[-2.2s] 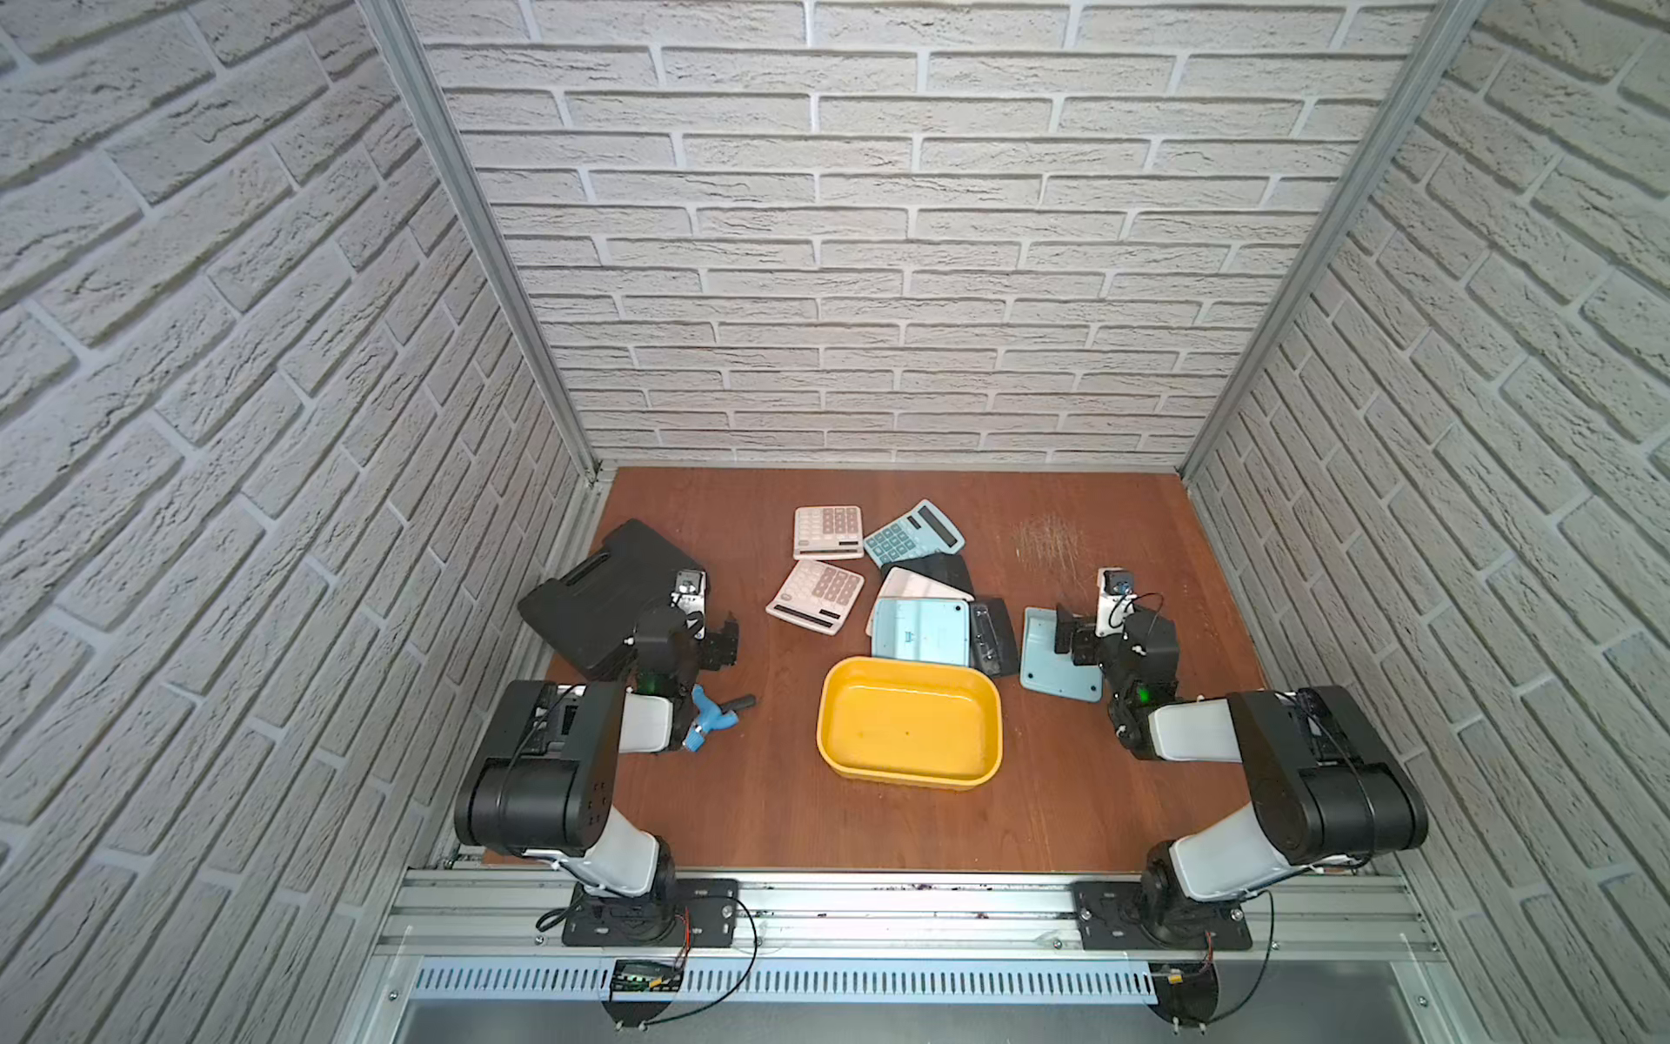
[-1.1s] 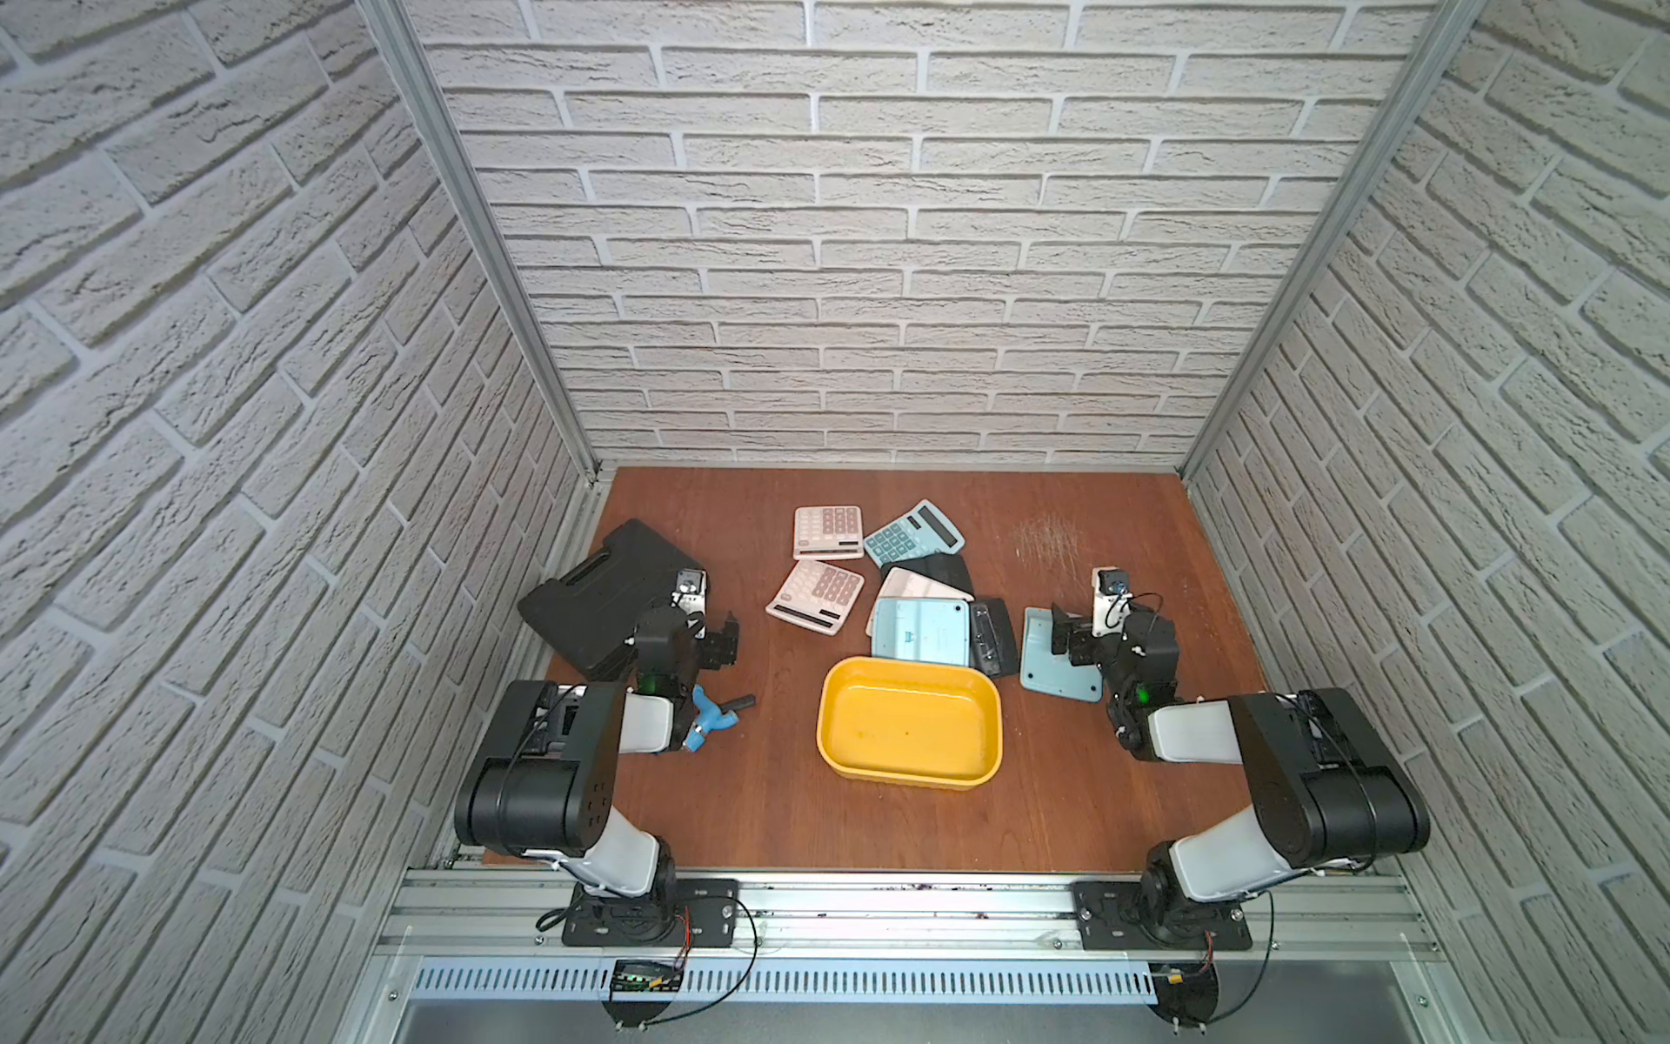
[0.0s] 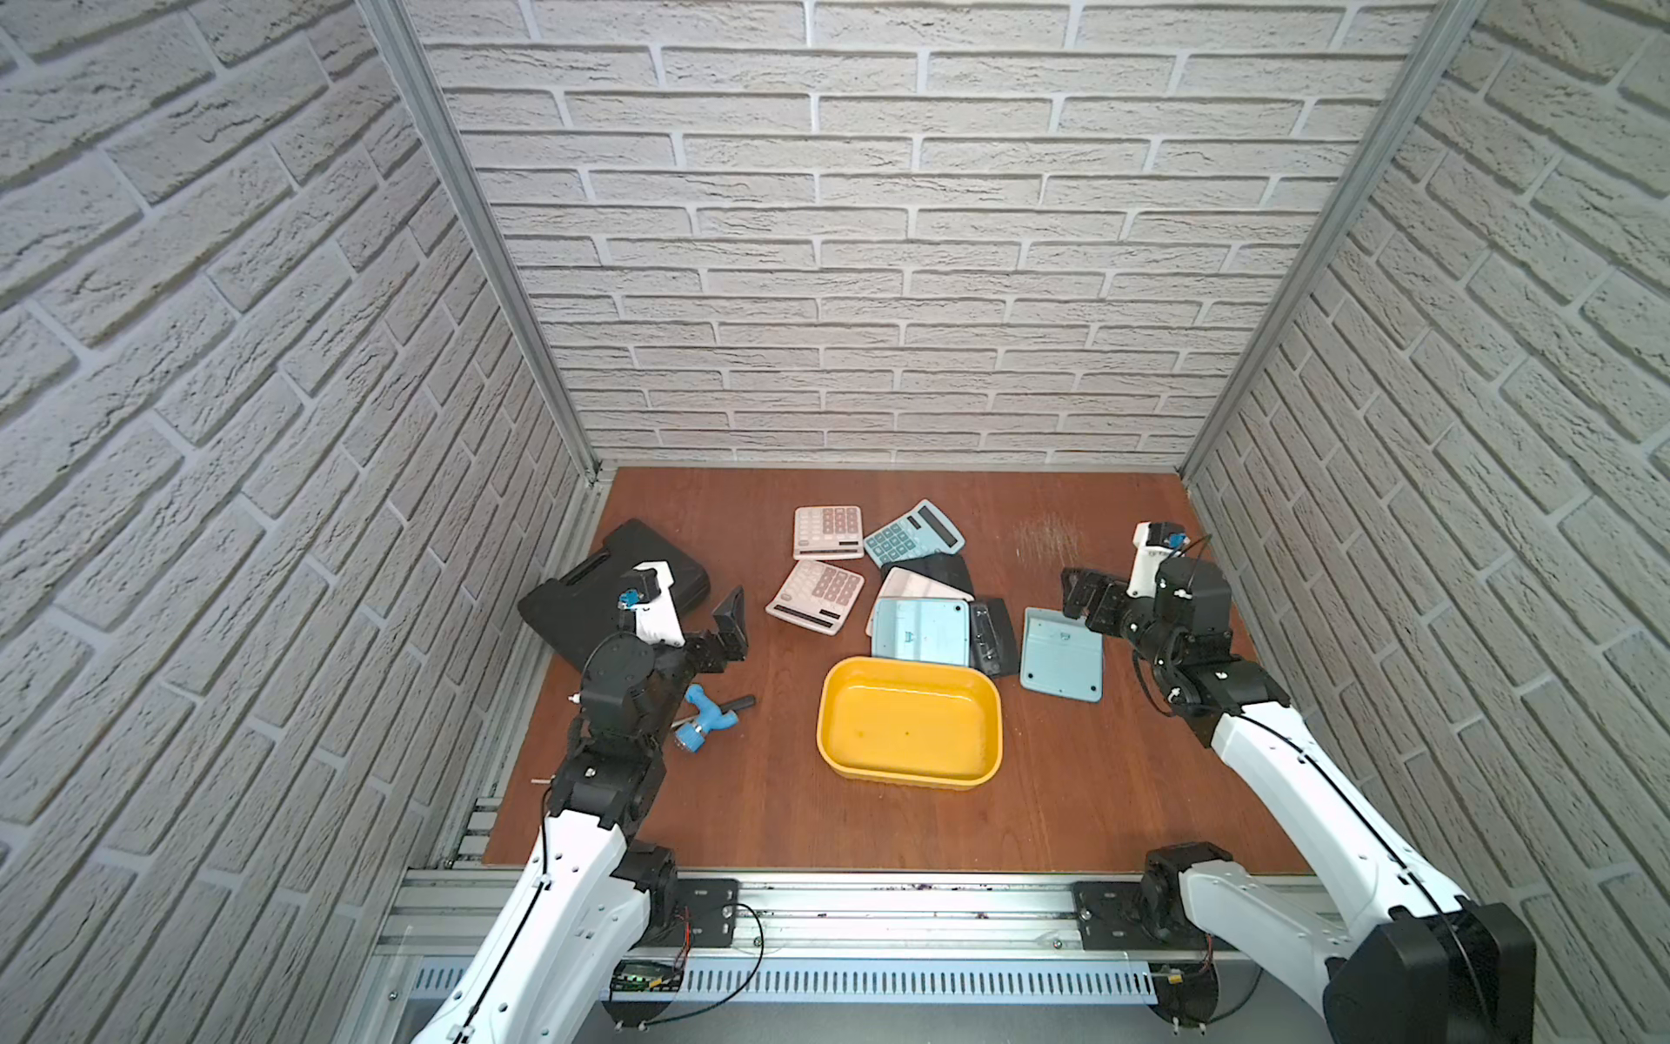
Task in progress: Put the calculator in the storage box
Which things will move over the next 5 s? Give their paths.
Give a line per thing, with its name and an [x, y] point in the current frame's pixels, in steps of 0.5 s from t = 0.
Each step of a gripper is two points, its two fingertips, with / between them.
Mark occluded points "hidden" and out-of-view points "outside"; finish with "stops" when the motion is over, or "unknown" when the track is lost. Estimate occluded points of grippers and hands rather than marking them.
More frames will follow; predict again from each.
pink calculator: [814, 595] [814, 595] [814, 595] [814, 595] [818, 594] [817, 571] [833, 571] [882, 652] [889, 701] [885, 717] [886, 725]
robot's left gripper: [675, 593]/[741, 591] [711, 619]/[764, 607] [750, 634]/[793, 608] [791, 637]/[816, 609] [807, 617]/[810, 612] [792, 606]/[797, 601] [790, 581]/[796, 578] [850, 663]/[856, 662] [851, 701]/[858, 701] [832, 715]/[843, 715] [811, 715]/[831, 716]
robot's right gripper: [1066, 574]/[1125, 589] [1001, 625]/[1038, 640] [983, 618]/[1025, 625] [1008, 618]/[1058, 624] stops

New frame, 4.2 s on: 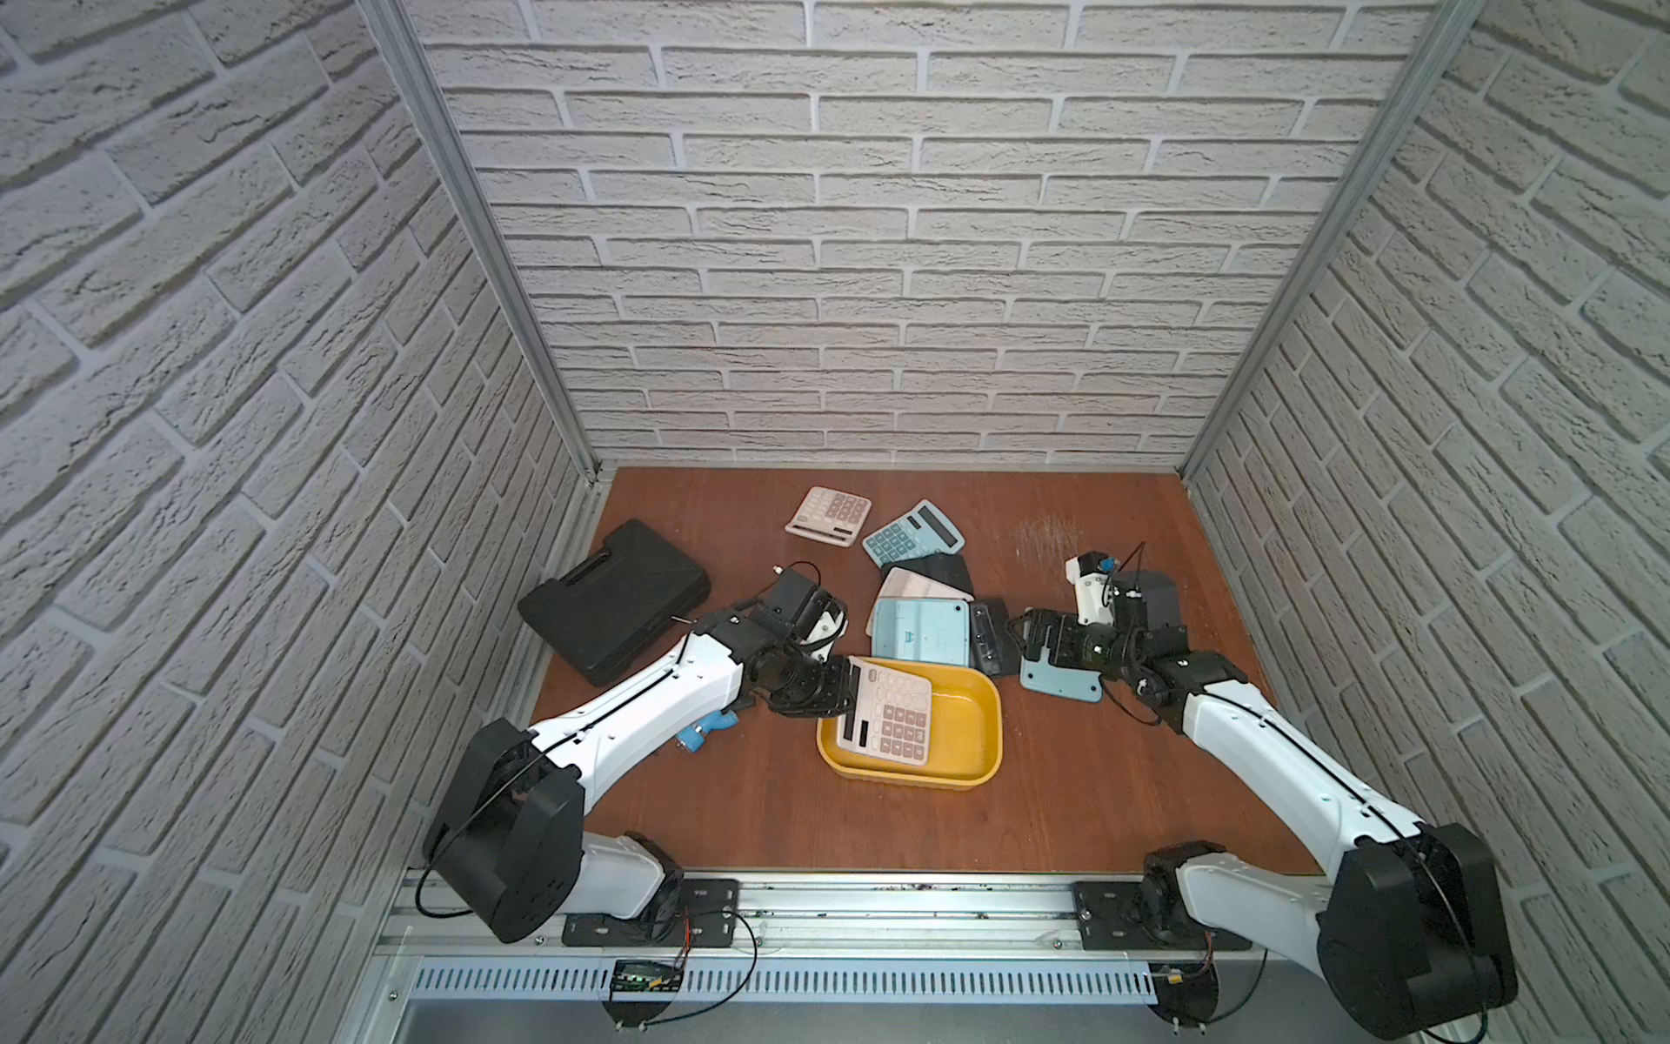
light blue calculator: [921, 629] [921, 629] [921, 629] [921, 629] [921, 629] [921, 632] [922, 626] [924, 621] [956, 644] [977, 667] [958, 690]
robot's left gripper: [847, 709]/[854, 709] [824, 716]/[837, 716] [799, 707]/[838, 709] [833, 646]/[894, 648] [858, 635]/[912, 630] [879, 631]/[918, 624] [882, 630]/[917, 623] [858, 601]/[903, 596] [814, 622]/[866, 618] [801, 639]/[855, 636] [793, 643]/[847, 639]
robot's right gripper: [1007, 625]/[1058, 633] [1006, 627]/[1056, 634] [999, 626]/[1047, 633] [975, 636]/[1008, 638] [953, 637]/[981, 640] [937, 637]/[960, 641] [933, 628]/[938, 631] [938, 619]/[942, 621] [968, 631]/[974, 633] [991, 672]/[1000, 672] [964, 685]/[975, 683]

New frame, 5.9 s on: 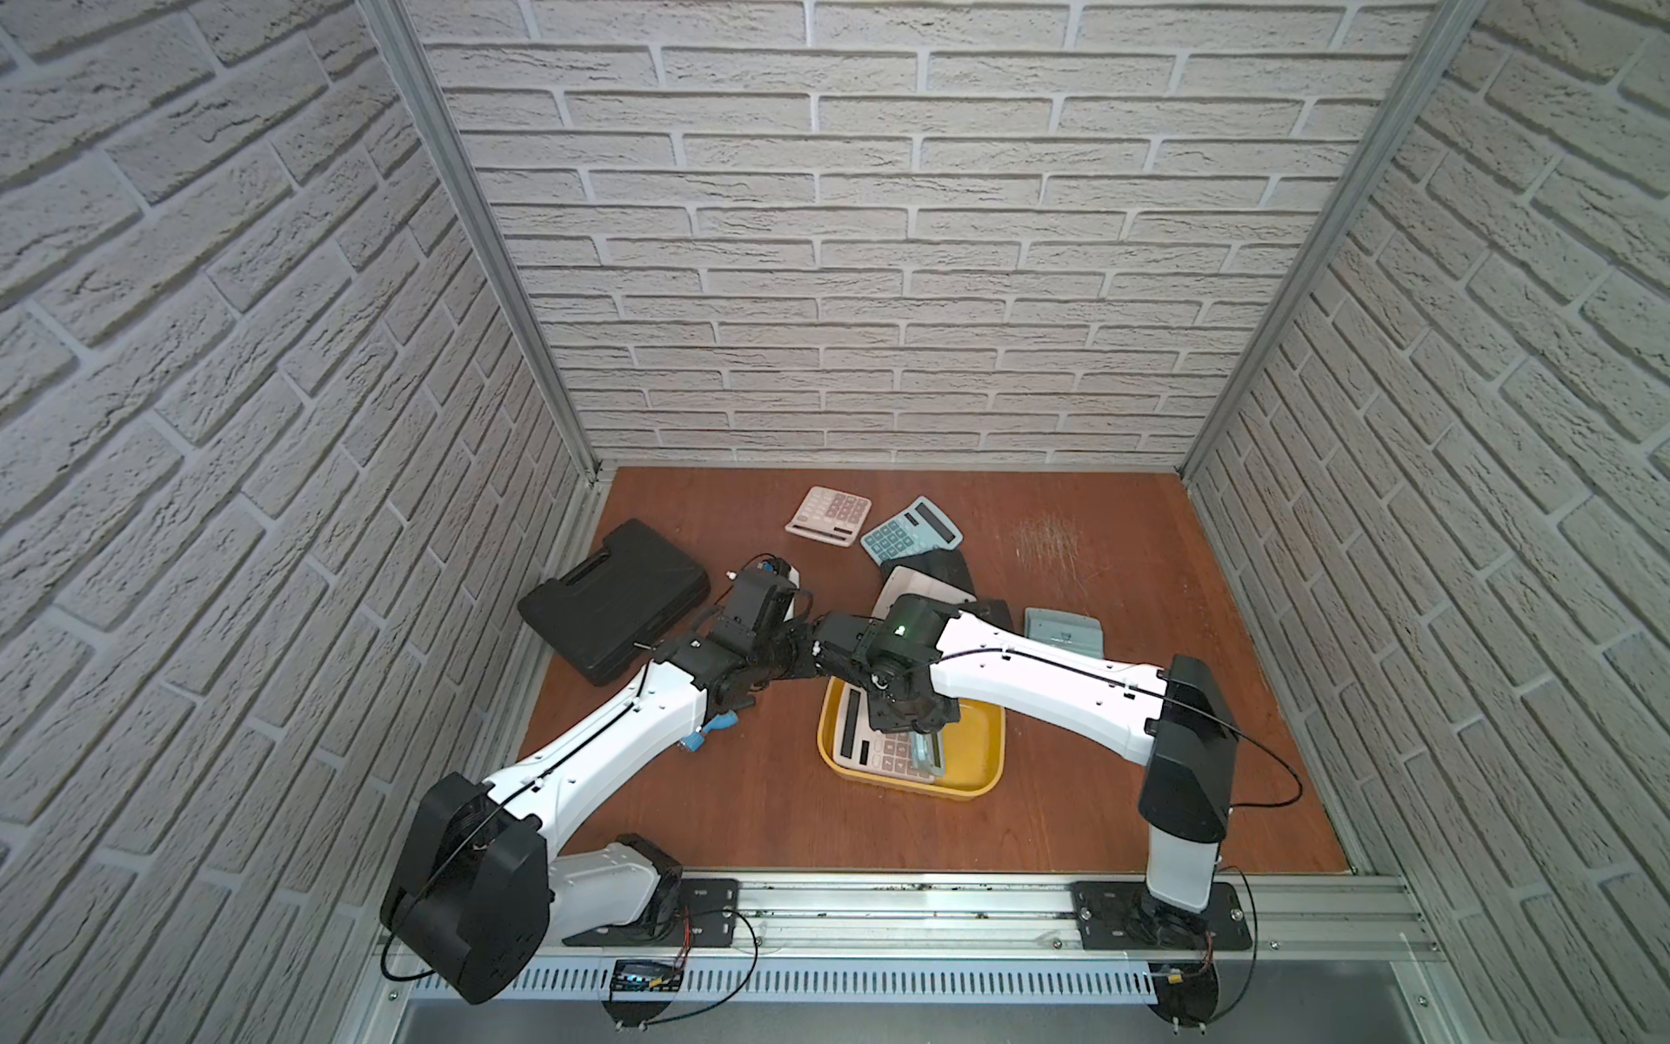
black calculator: [968, 637] [968, 637] [968, 637] [968, 637] [965, 636] [962, 635] [952, 629] [937, 624] [924, 630] stops
pale pink calculator with plain back: [916, 611] [916, 611] [916, 611] [916, 611] [916, 611] [916, 611] [907, 612] [884, 615] stops
robot's left gripper: [787, 649]/[840, 644] [782, 645]/[836, 641] [794, 657]/[850, 658] [797, 666]/[859, 668] [833, 632]/[894, 635] [852, 632]/[911, 634] [857, 623]/[915, 625] [845, 620]/[902, 621] [861, 616]/[916, 616] [875, 611]/[925, 609] [854, 598]/[907, 595]
robot's right gripper: [913, 713]/[924, 711] [885, 708]/[932, 702] [904, 702]/[965, 689] [965, 692]/[1027, 695] [988, 664]/[1035, 683] [967, 657]/[1004, 688] [949, 632]/[979, 666] [942, 607]/[959, 633] [938, 599]/[949, 619] [928, 604]/[933, 613] [932, 603]/[939, 610]

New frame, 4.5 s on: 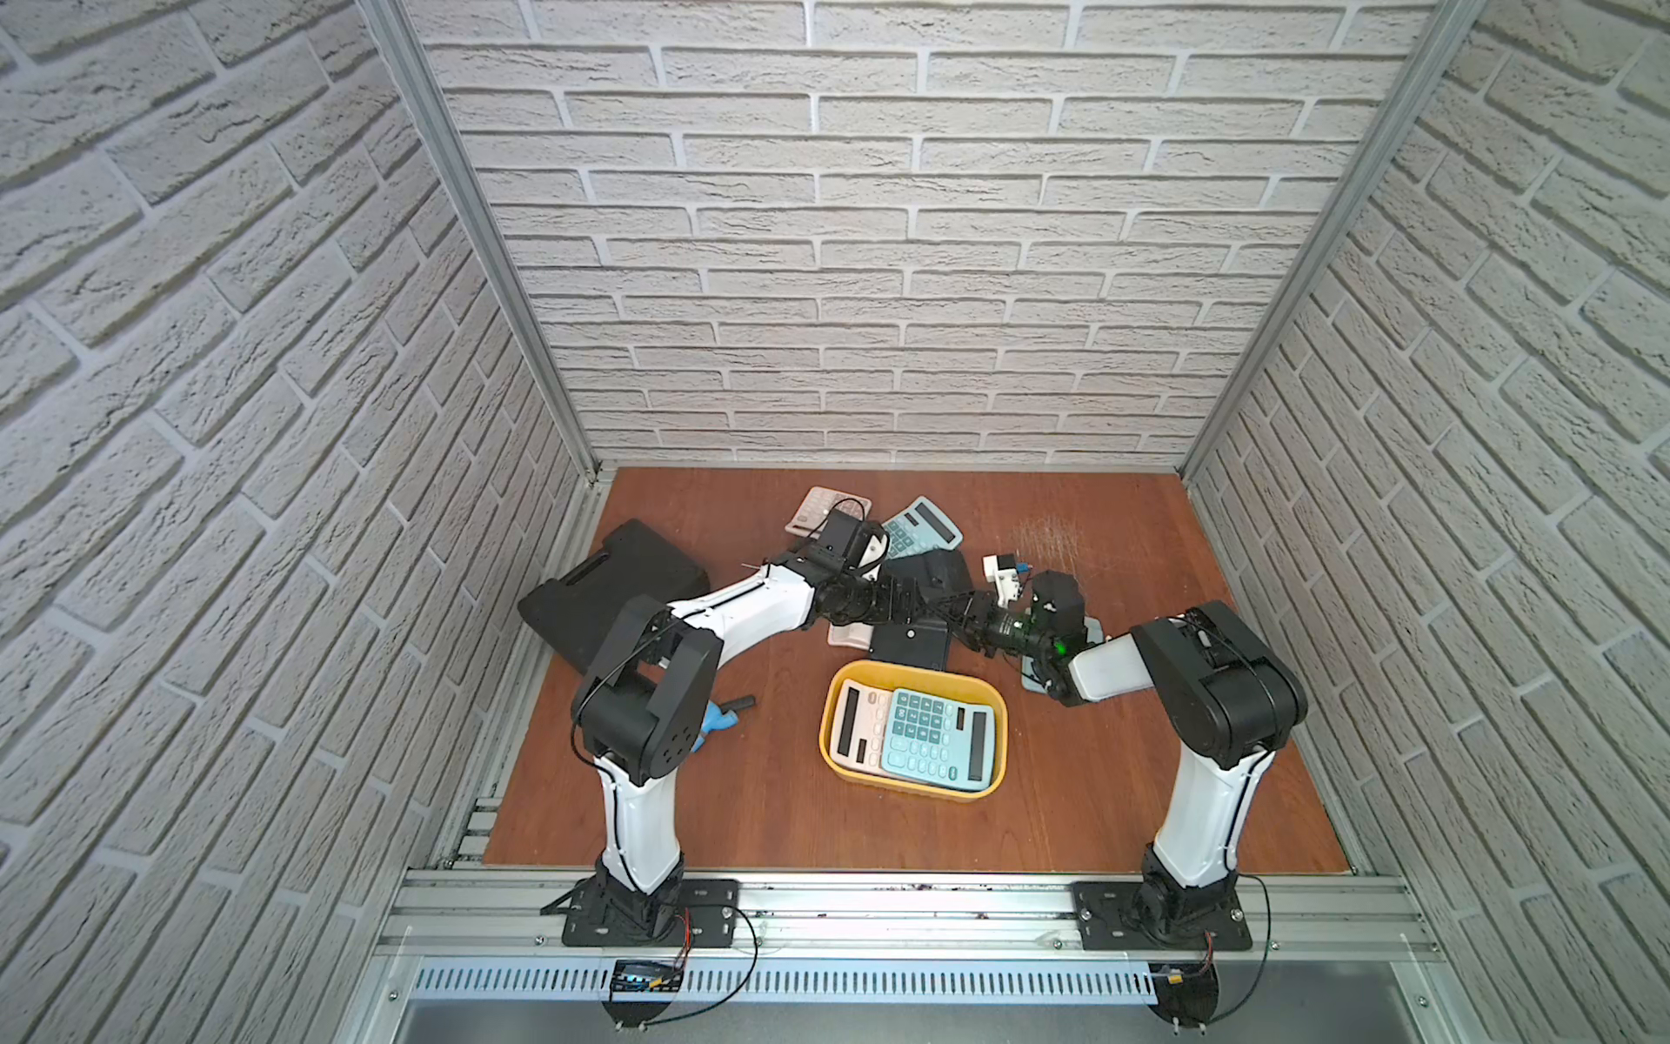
black calculator: [911, 632] [921, 634] [929, 624] [929, 620] [920, 624] [925, 622] [907, 613] [883, 616] [885, 658] [895, 720] [892, 720]
robot's left gripper: [875, 611]/[925, 609] [854, 598]/[907, 596] [832, 580]/[889, 572] [846, 590]/[895, 564] [867, 600]/[906, 566] [886, 605]/[897, 596] [874, 598]/[882, 593] [820, 585]/[828, 581] [866, 634]/[873, 632] [864, 694]/[872, 692] [854, 690]/[871, 687]
robot's right gripper: [928, 604]/[933, 613] [932, 603]/[939, 610] [927, 587]/[939, 585] [923, 616]/[940, 604] [897, 630]/[911, 613] [891, 632]/[902, 616] [878, 654]/[913, 606] [904, 676]/[956, 625] [1001, 627]/[1068, 619] [1011, 645]/[1071, 648] [1002, 648]/[1058, 652]

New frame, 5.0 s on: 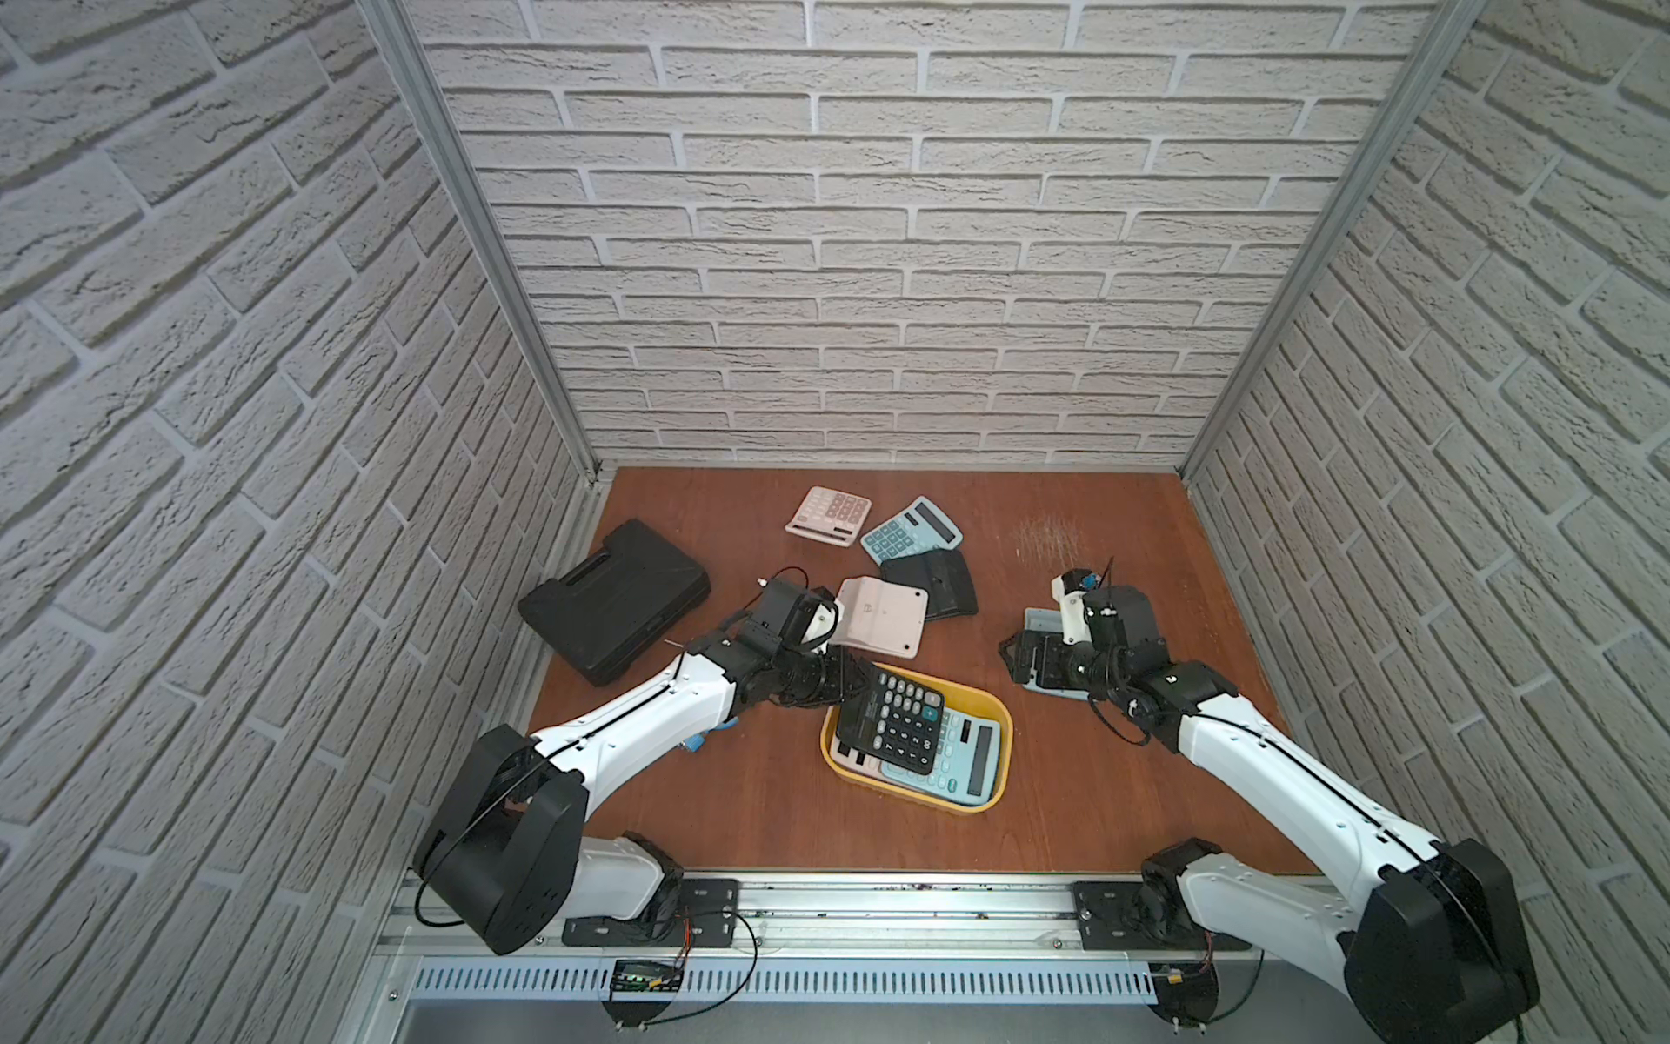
light blue calculator: [1062, 655] [1062, 655] [1062, 655] [1062, 655] [1062, 655] [1054, 647] [1040, 641] [1032, 638] [1029, 637] [1030, 620] [1024, 615]
robot's left gripper: [854, 690]/[871, 687] [819, 689]/[862, 685] [793, 682]/[852, 676] [835, 626]/[894, 624] [915, 588]/[970, 589] [972, 594]/[1018, 594] [1001, 622]/[1017, 622] [1002, 621]/[1016, 621] [990, 619]/[1017, 619] [965, 584]/[1019, 607] [986, 604]/[1029, 659]
robot's right gripper: [1002, 648]/[1058, 652] [991, 656]/[1043, 661] [982, 673]/[1032, 679] [1048, 639]/[1094, 668] [1073, 637]/[1111, 678] [1063, 617]/[1091, 656] [1055, 611]/[1072, 647] [1038, 606]/[1046, 635] [1038, 616]/[1042, 628] [1044, 589]/[1048, 602] [1026, 591]/[1034, 606]

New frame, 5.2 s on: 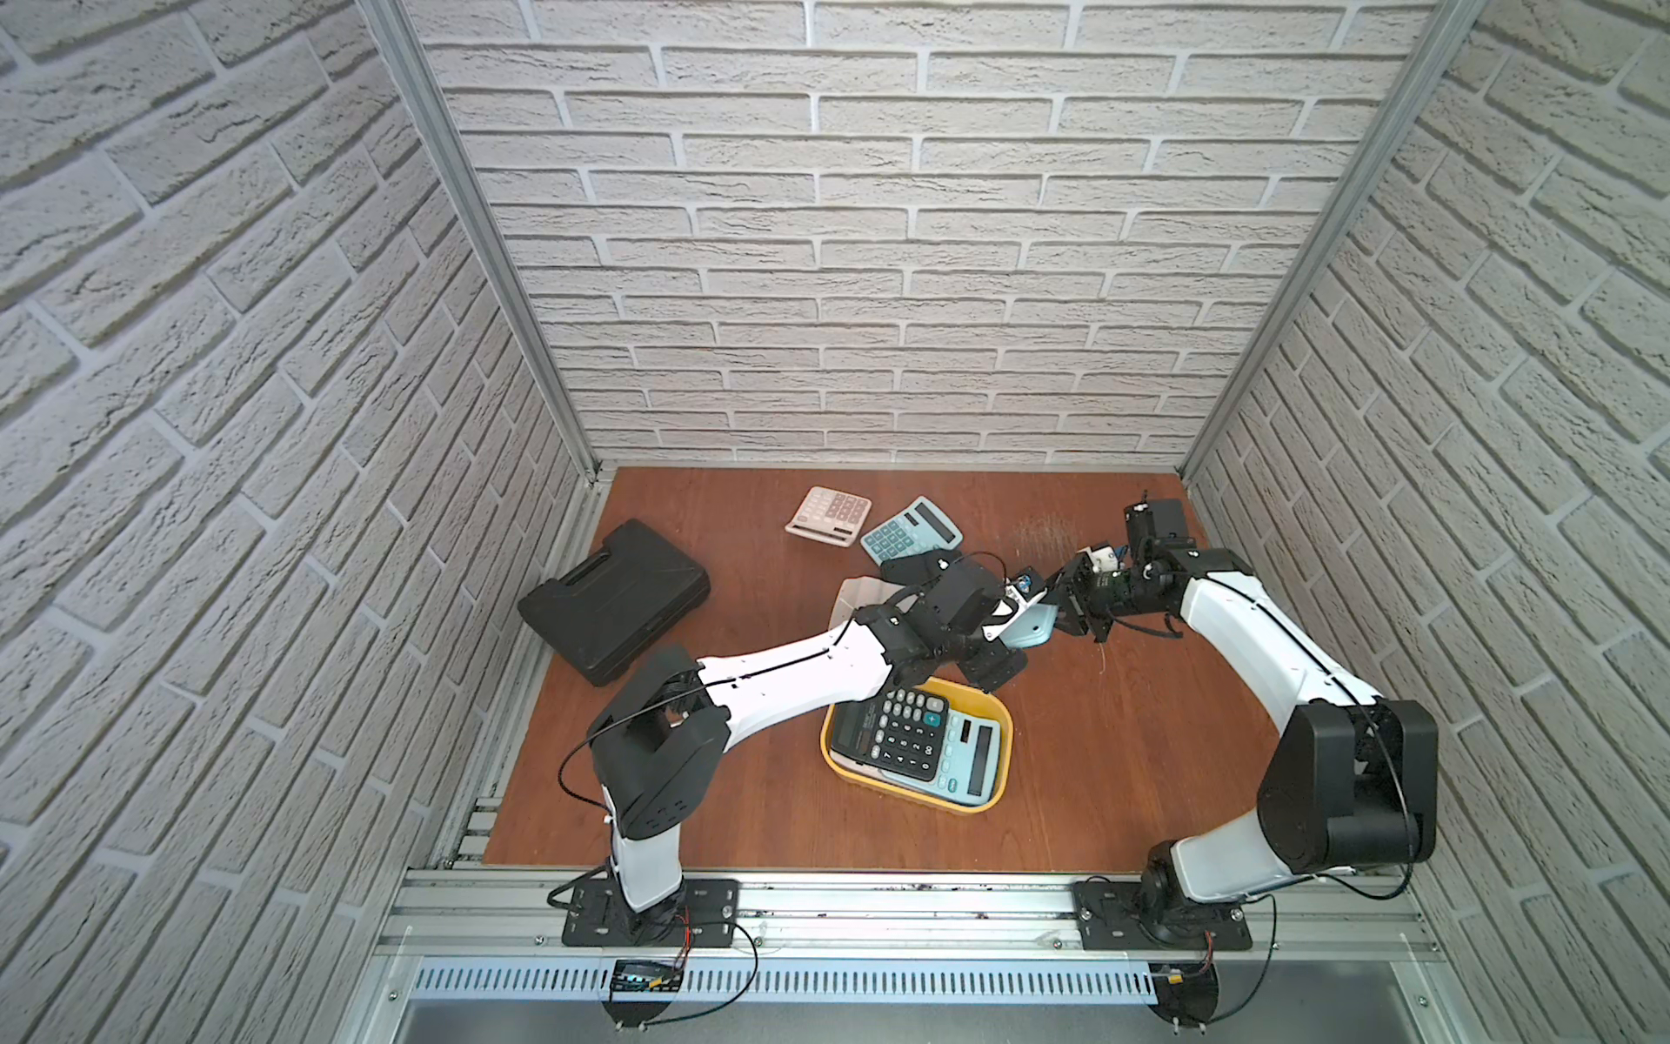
light blue calculator: [1020, 619] [1018, 621] [1012, 598] [974, 583] [957, 587] [964, 595] [971, 603] [965, 655] [968, 715] [958, 741] [955, 740]
robot's left gripper: [982, 600]/[1022, 655] [996, 625]/[1003, 636] [986, 600]/[993, 608] [942, 576]/[950, 581] [932, 584]/[937, 583] [938, 599]/[942, 597] [939, 607]/[943, 605] [893, 609]/[929, 602] [825, 618]/[876, 613] [814, 642]/[866, 636] [815, 641]/[867, 635]
robot's right gripper: [1021, 599]/[1029, 614] [1015, 608]/[1024, 625] [1003, 575]/[1035, 628] [1041, 580]/[1076, 607] [1022, 595]/[1045, 612] [1015, 596]/[1023, 607] [1008, 600]/[1010, 603] [1000, 641]/[1002, 644] [1007, 713]/[1011, 716] [996, 739]/[1000, 742] [991, 735]/[995, 738]

